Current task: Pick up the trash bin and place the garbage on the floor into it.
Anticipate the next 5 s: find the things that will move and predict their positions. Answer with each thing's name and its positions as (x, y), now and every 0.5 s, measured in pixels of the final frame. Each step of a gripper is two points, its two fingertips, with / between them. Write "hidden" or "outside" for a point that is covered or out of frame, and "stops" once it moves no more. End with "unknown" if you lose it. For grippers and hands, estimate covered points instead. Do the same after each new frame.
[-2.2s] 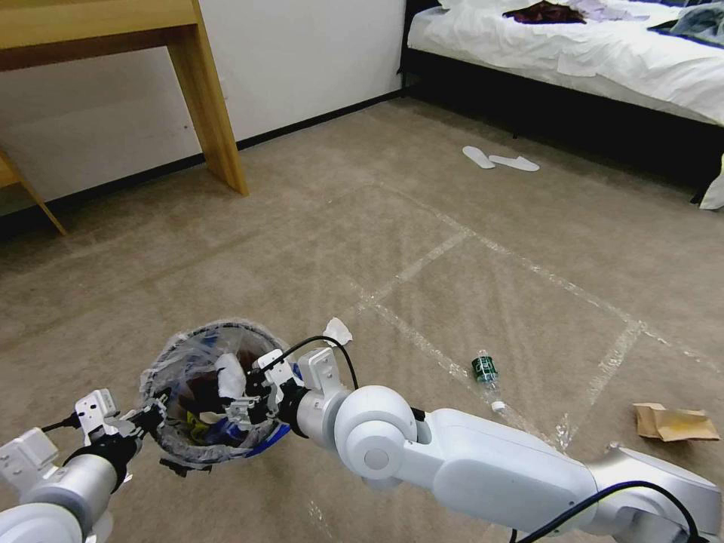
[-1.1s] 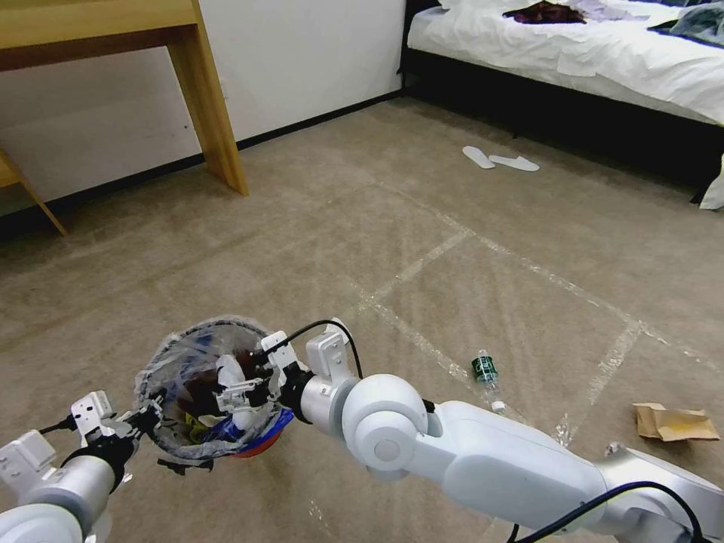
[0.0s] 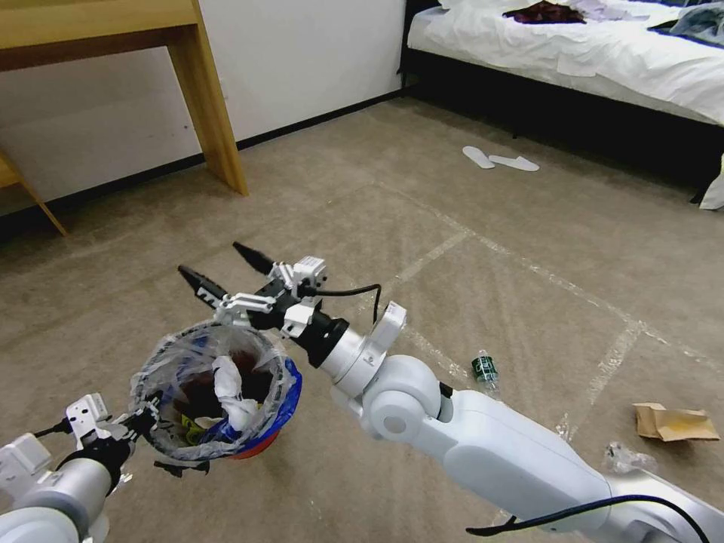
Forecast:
trash bin with plastic liner: (215, 394) (212, 391) (208, 387) (212, 383) (215, 383) (216, 384) (212, 384) (211, 385) (203, 387) (194, 389) (190, 387)
plastic bottle with green label: (489, 380) hidden (489, 380) (489, 380) (489, 380) (489, 381) (490, 386) (494, 398) (495, 404) (497, 409) (498, 411)
crumpled white tissue: hidden (337, 333) (337, 333) (337, 333) (337, 333) (337, 333) (336, 338) (336, 348) (336, 353) (336, 357) (336, 359)
robot's left gripper: (158, 394)/(159, 393) (154, 393)/(155, 393) (151, 389)/(151, 388) (154, 384)/(155, 384) (158, 386)/(159, 385) (156, 386)/(156, 385) (153, 387)/(154, 386) (154, 388)/(155, 388) (153, 388)/(153, 387) (135, 392)/(136, 391) (132, 391)/(133, 391)
robot's right gripper: (237, 250)/(184, 273) (347, 195)/(303, 203) (515, 174)/(459, 183) (654, 227)/(579, 221) (643, 247)/(564, 246) (606, 260)/(532, 263) (596, 263)/(524, 266) (596, 265)/(524, 267) (589, 266)/(519, 268) (595, 292)/(534, 281) (579, 404)/(527, 388)

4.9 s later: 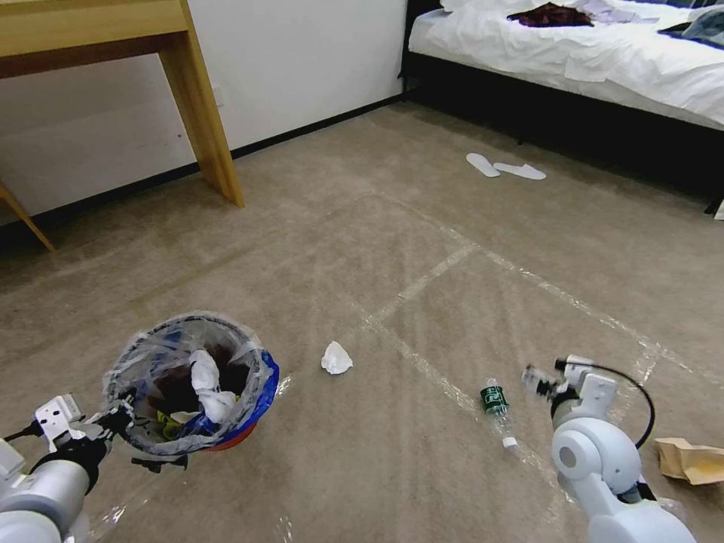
trash bin with plastic liner: (191, 387) (188, 388) (184, 390) (186, 390) (196, 388) (212, 387) (219, 388) stops
plastic bottle with green label: (498, 411) (498, 411) (498, 411) (501, 405) (486, 332) (409, 223) (279, 259) (208, 325) (200, 352) (210, 359) (219, 367)
robot's left gripper: (132, 391)/(132, 391) (131, 393)/(132, 393) (123, 395)/(124, 395) (130, 394)/(130, 394) (134, 392)/(135, 392) (154, 389)/(155, 389) (163, 389)/(164, 388) stops
robot's right gripper: (583, 384)/(530, 367) (550, 417)/(504, 408) (526, 416)/(490, 411) (511, 412)/(497, 410) (499, 335)/(493, 333) (420, 214)/(413, 215) (276, 265)/(268, 269) (222, 340)/(213, 345) (208, 349)/(199, 354) (225, 355)/(217, 359) (229, 363)/(221, 368)

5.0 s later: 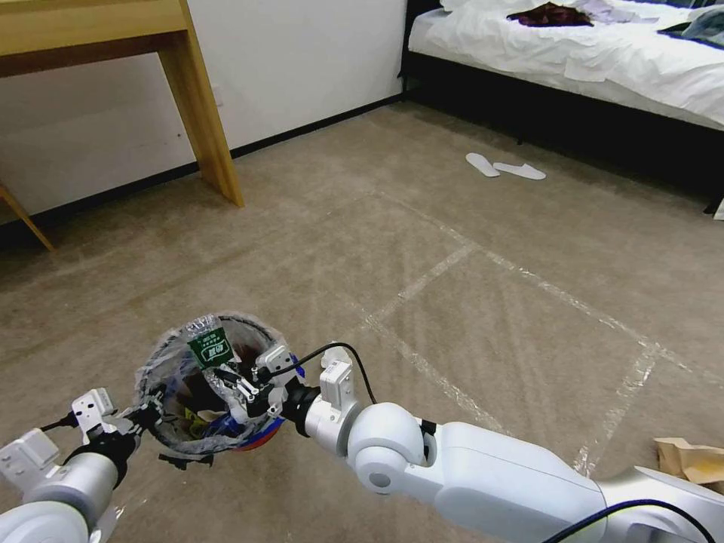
trash bin with plastic liner: (218, 386) (218, 387) (216, 389) (214, 391) (213, 391) (210, 391) (209, 391) (207, 391) (204, 389) stops
plastic bottle with green label: (219, 367) (221, 368) (221, 375) (224, 380) (227, 378) (235, 374) (242, 373) (242, 371) (240, 369) stops
robot's left gripper: (162, 387)/(162, 387) (162, 388)/(162, 387) (160, 389)/(161, 388) (160, 390)/(160, 389) (156, 391)/(157, 391) (151, 392)/(152, 392) (152, 392)/(152, 391) (150, 392)/(151, 392) (139, 390)/(140, 389) stops
robot's right gripper: (229, 363)/(221, 368) (235, 366)/(226, 373) (249, 360)/(212, 385) (254, 347)/(205, 379) (248, 273)/(195, 298) (254, 236)/(200, 259) (301, 208)/(253, 223) (317, 202)/(271, 218) (445, 197)/(392, 206) (517, 257)/(459, 263) (509, 266)/(453, 272)

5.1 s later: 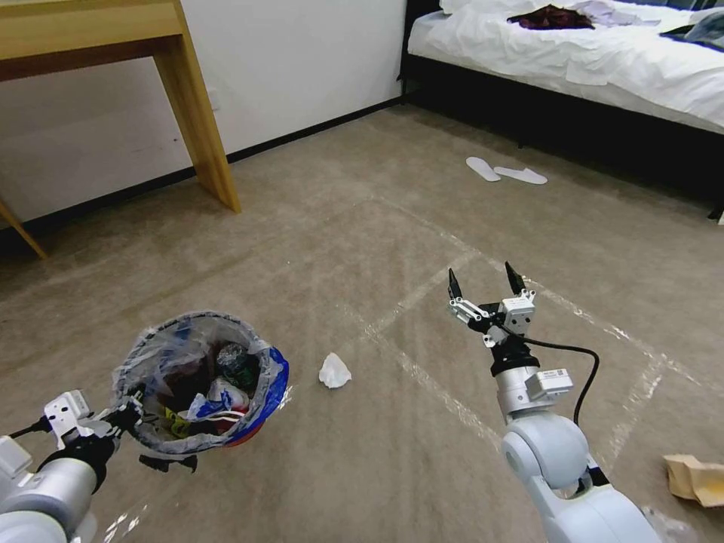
trash bin with plastic liner: (200, 386) (200, 386) (195, 384) (188, 384) (185, 388) (180, 390) stops
plastic bottle with green label: (238, 367) (238, 367) (233, 365) (226, 364) (222, 367) (218, 369) stops
crumpled white tissue: (334, 371) (334, 391) (334, 391) (334, 395) stops
robot's left gripper: (141, 387)/(142, 387) (140, 387)/(141, 386) (139, 385)/(140, 385) (127, 386)/(127, 386) (125, 391)/(126, 390) (120, 394)/(121, 394) (110, 398)/(110, 398) (109, 397)/(110, 397) (110, 398)/(111, 397) stops
robot's right gripper: (509, 265)/(453, 271) (503, 269)/(447, 275) (498, 272)/(443, 278) (490, 270)/(435, 277) (435, 319)/(389, 325) (369, 385)/(328, 394) (355, 396)/(318, 408) (353, 395)/(319, 407) (347, 396)/(327, 403) (346, 399)/(332, 404) (351, 390)/(319, 404)

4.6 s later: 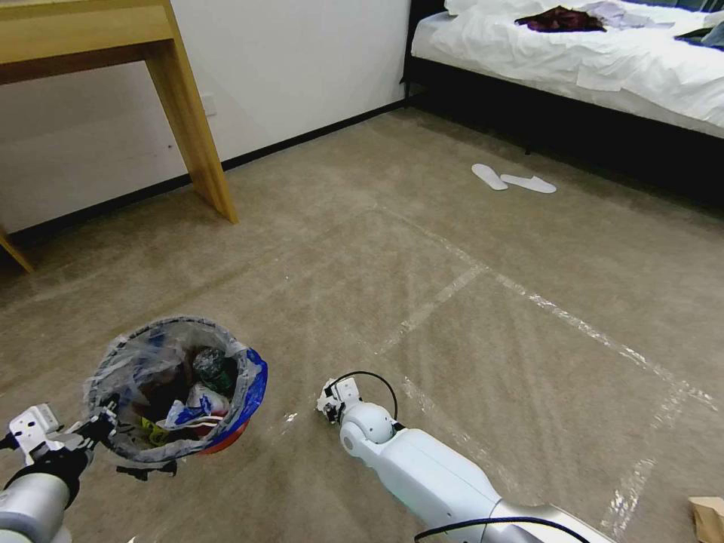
trash bin with plastic liner: (175, 393) (175, 393) (173, 393) (175, 393) (177, 393) (181, 393) (187, 391) (197, 387) (207, 386) stops
plastic bottle with green label: (213, 371) (213, 371) (210, 371) (213, 371) (214, 372) (217, 372) (224, 370) (233, 367) (241, 366) hidden (239, 363)
crumpled white tissue: (334, 399) (334, 399) (334, 399) (335, 398) (339, 394) (343, 382) (343, 343) (327, 271) (256, 244) (199, 318) (196, 376)
robot's left gripper: (114, 398)/(115, 397) (114, 398)/(115, 398) (112, 399)/(112, 398) (114, 399)/(115, 398) (116, 400)/(117, 400) (120, 398)/(120, 398) (127, 397)/(128, 396) (140, 390)/(141, 390) (148, 387)/(149, 387) stops
robot's right gripper: (346, 397)/(330, 403) (350, 390)/(316, 405) (344, 391)/(318, 403) (339, 397)/(331, 401) (336, 399)/(336, 399) (340, 383)/(340, 383) (344, 353)/(343, 353) (335, 253)/(335, 253) (259, 221)/(259, 221) (185, 323)/(185, 324) (201, 373)/(201, 373)

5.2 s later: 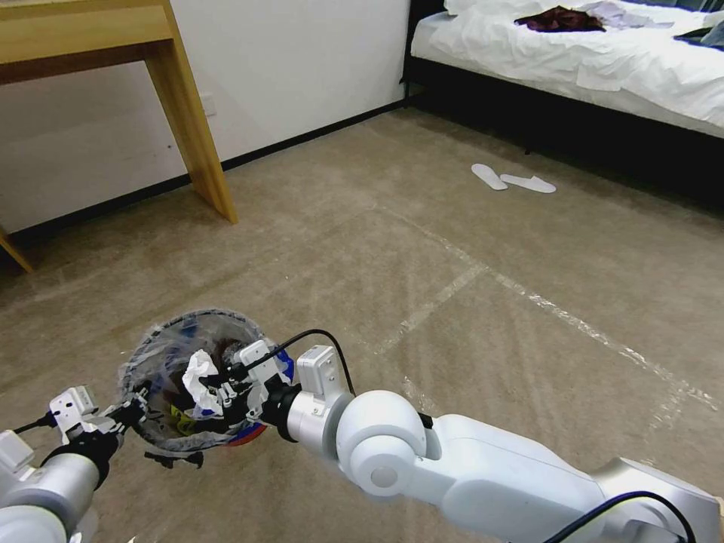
trash bin with plastic liner: (207, 384) (208, 385) (209, 387) (206, 387) (202, 387) (199, 389) (200, 386) (209, 384) (218, 382) (223, 381) (225, 382)
plastic bottle with green label: (239, 363) (239, 365) (240, 367) (237, 367) (235, 368) (232, 369) (234, 367) (242, 365) (251, 363) (256, 362) (257, 363)
crumpled white tissue: (203, 384) (205, 385) (208, 387) (204, 410) (201, 429) (200, 434) (202, 432) (210, 430) (218, 428) (223, 426) (224, 426)
robot's left gripper: (147, 384)/(147, 383) (149, 385)/(150, 385) (149, 388)/(149, 387) (147, 389)/(148, 388) (144, 389)/(144, 388) (139, 391)/(140, 390) (141, 388)/(142, 388) (150, 384)/(150, 383) (157, 379)/(157, 378) (167, 378)/(168, 378) (170, 378)/(170, 377)
robot's right gripper: (206, 377)/(205, 378) (219, 372)/(219, 372) (235, 365)/(213, 376) (252, 356)/(204, 382) (249, 292)/(192, 311) (241, 249)/(181, 264) (372, 171)/(323, 175) (573, 211)/(505, 213) (606, 279)/(530, 276) (607, 286)/(532, 283) (593, 289)/(521, 286)

